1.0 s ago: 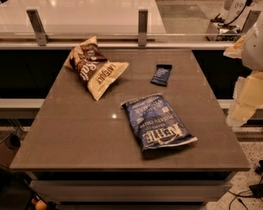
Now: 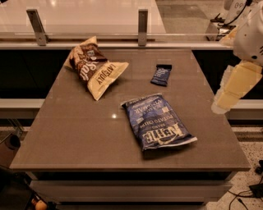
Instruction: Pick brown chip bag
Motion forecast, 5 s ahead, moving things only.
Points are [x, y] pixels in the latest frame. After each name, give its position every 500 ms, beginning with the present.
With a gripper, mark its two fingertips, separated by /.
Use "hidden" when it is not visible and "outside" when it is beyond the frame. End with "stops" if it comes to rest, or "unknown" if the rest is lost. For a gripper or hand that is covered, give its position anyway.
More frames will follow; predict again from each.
brown Late July chip bag: [95, 68] [95, 68] [95, 68] [95, 68] [95, 68] [95, 68] [93, 68] [90, 67] [88, 66] stops
robot gripper with yellow fingers: [217, 110]/[221, 42] [189, 94]/[196, 40] [161, 79]/[171, 39] [140, 69]/[152, 39] [134, 69]/[145, 40] [113, 71]/[124, 45] [99, 73]/[110, 48] [89, 74]/[101, 50] [79, 76]/[91, 52] [78, 76]/[88, 56] [79, 75]/[84, 62]

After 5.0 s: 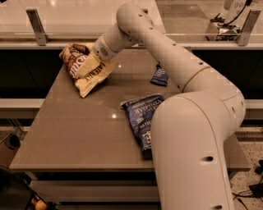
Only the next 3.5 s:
brown Late July chip bag: [86, 67] [86, 67] [86, 67] [87, 64] [89, 55] [90, 46] [93, 40] [95, 36]
robot gripper with yellow fingers: [79, 75]/[84, 62] [79, 74]/[84, 63] [79, 74]/[84, 63] [80, 71]/[85, 60] [83, 61]/[87, 50] [87, 52]/[90, 41] [89, 45]/[93, 34] [91, 41]/[95, 30]

